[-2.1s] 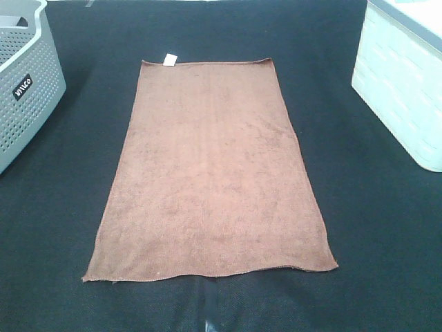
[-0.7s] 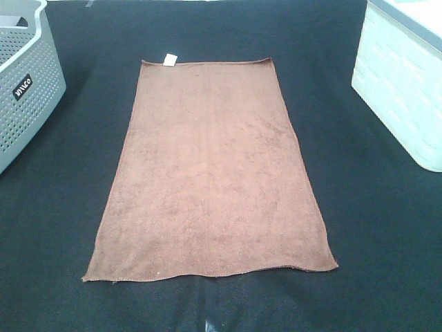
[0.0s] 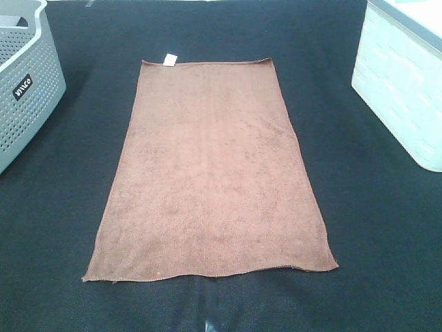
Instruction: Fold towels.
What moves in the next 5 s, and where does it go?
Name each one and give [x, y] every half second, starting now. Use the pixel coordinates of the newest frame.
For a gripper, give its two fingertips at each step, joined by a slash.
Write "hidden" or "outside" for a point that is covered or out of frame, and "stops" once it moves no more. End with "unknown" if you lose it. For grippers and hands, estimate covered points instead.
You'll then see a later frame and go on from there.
brown towel: [209, 177] [209, 177] [209, 177] [209, 177] [209, 177] [209, 177] [209, 177] [210, 177] [213, 177] [218, 178] [216, 196]
left gripper: outside outside outside outside outside [34, 166]/[14, 189] [95, 205]/[61, 232] [129, 219]/[96, 244] [144, 227]/[119, 244] [136, 238]/[127, 246] [114, 272]/[110, 277]
right gripper: outside outside outside outside outside [387, 206]/[430, 221] [342, 214]/[387, 228] [314, 222]/[354, 238] [306, 228]/[334, 241] [316, 239]/[327, 245] [328, 270]/[334, 276]

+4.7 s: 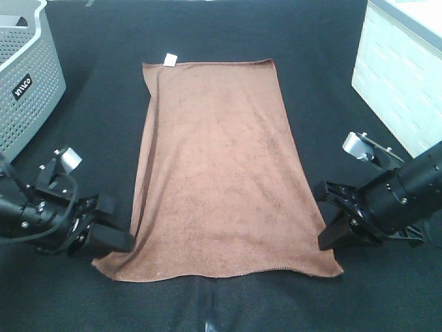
brown towel: [220, 178] [214, 204] [211, 209] [210, 181] [209, 154] [209, 139] [209, 130] [209, 121] [208, 124] stops
left gripper: [134, 242]/[130, 247] [105, 287]/[100, 292] [93, 283]/[89, 289] [107, 208]/[103, 214] [122, 134]/[118, 139] [130, 105]/[126, 109] [135, 93]/[131, 97] [141, 82]/[137, 86] [148, 86]/[135, 91] [154, 94]/[119, 103] [150, 111]/[107, 130]
right gripper: [319, 243]/[325, 247] [332, 284]/[338, 291] [333, 279]/[339, 286] [315, 202]/[320, 208] [296, 126]/[301, 131] [288, 97]/[292, 101] [283, 86]/[287, 89] [277, 75]/[283, 78] [267, 77]/[288, 82] [267, 85]/[295, 93] [274, 95]/[304, 104]

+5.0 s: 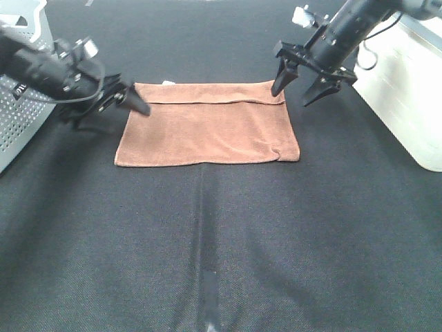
brown towel: [208, 124] [208, 124] [208, 124] [208, 124] [207, 125] [204, 138] [201, 156] [204, 140] [205, 131] stops
left gripper: [150, 111]/[107, 130] [138, 133]/[99, 155] [138, 136]/[99, 157] [146, 139]/[111, 154] [137, 151]/[125, 156] [120, 164]/[115, 168] [102, 178]/[97, 181] [110, 127]/[105, 131] [120, 113]/[116, 117] [133, 105]/[115, 111] [145, 109]/[104, 121]
right gripper: [274, 95]/[304, 104] [281, 117]/[314, 130] [281, 134]/[313, 144] [275, 143]/[304, 149] [279, 145]/[289, 148] [288, 162]/[294, 164] [298, 184]/[304, 185] [289, 126]/[295, 127] [283, 115]/[289, 117] [274, 111]/[290, 117] [266, 108]/[302, 120]

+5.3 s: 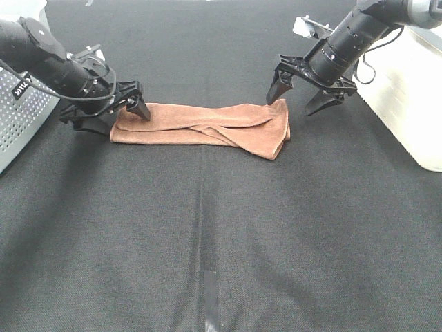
brown towel: [205, 127] [206, 127] [199, 125] [176, 117] [193, 123] [207, 127] [207, 128] stops
left gripper: [149, 118]/[110, 133] [144, 123]/[120, 130] [127, 113]/[121, 116] [115, 73]/[106, 79] [194, 75]/[172, 90] [251, 73]/[217, 93] [216, 51]/[181, 70] [182, 30]/[146, 46] [161, 17]/[125, 32] outside outside
right gripper: [268, 103]/[307, 113] [268, 102]/[307, 113] [269, 96]/[308, 107] [271, 85]/[310, 96] [270, 87]/[310, 98] [264, 88]/[303, 102] [235, 91]/[271, 111] [206, 94]/[239, 119] [202, 89]/[235, 115] [235, 72]/[273, 91] [267, 55]/[311, 68]

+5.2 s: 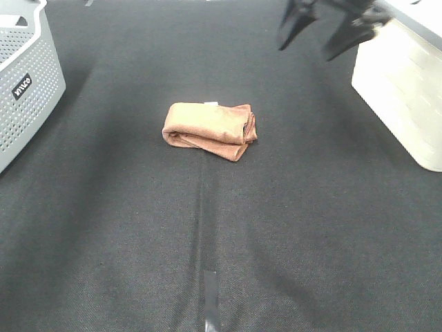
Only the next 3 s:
right gripper: [280, 48]/[327, 58] [323, 57]/[376, 65] outside outside outside outside outside

